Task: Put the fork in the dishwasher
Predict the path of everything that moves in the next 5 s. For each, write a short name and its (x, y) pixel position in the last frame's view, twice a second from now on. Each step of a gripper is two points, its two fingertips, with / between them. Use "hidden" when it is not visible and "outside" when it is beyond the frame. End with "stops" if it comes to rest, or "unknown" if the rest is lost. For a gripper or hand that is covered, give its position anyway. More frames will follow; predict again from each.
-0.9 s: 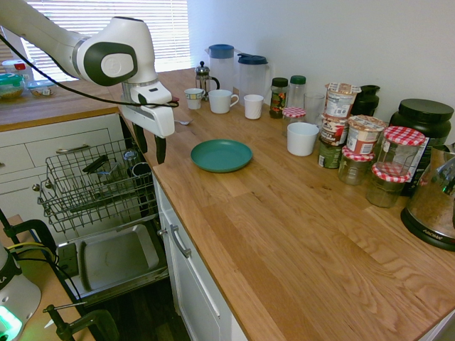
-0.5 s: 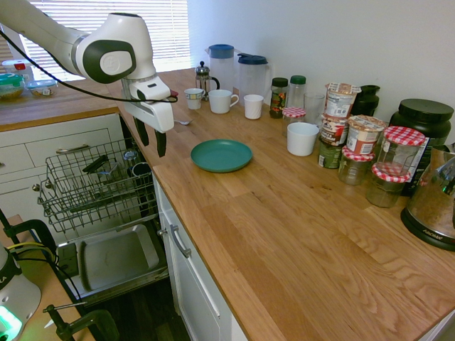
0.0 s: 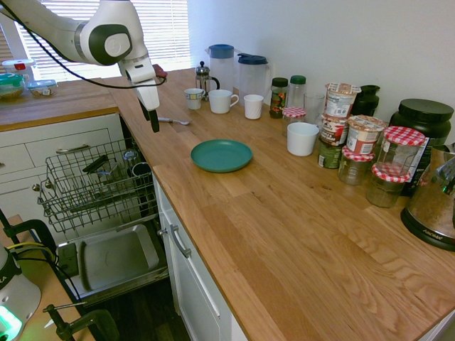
silver fork: (171, 121) (171, 121) (171, 121) (171, 121) (171, 121) (171, 121) (171, 121) (171, 121) (171, 120) (169, 120) (135, 116)
gripper: (157, 131)/(150, 120) (163, 121)/(160, 110) (156, 114)/(159, 103) (163, 117)/(168, 107) (165, 119)/(173, 109) (168, 122)/(177, 113) (168, 123)/(177, 114) (168, 123)/(175, 116) (171, 122)/(175, 118) (172, 120)/(173, 118) (156, 104)/(157, 104)

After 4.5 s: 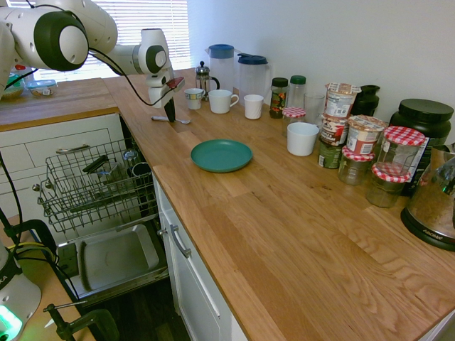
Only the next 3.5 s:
silver fork: (171, 120) (138, 116) (104, 112) (84, 119) (75, 140) (75, 161) (85, 175) (95, 190)
gripper: (172, 120)/(173, 118) (159, 105)/(159, 104) (111, 103)/(112, 103) (87, 118)/(87, 117) (72, 140)/(72, 139) (83, 161)/(83, 160) (93, 180)/(93, 179) (100, 190)/(100, 189)

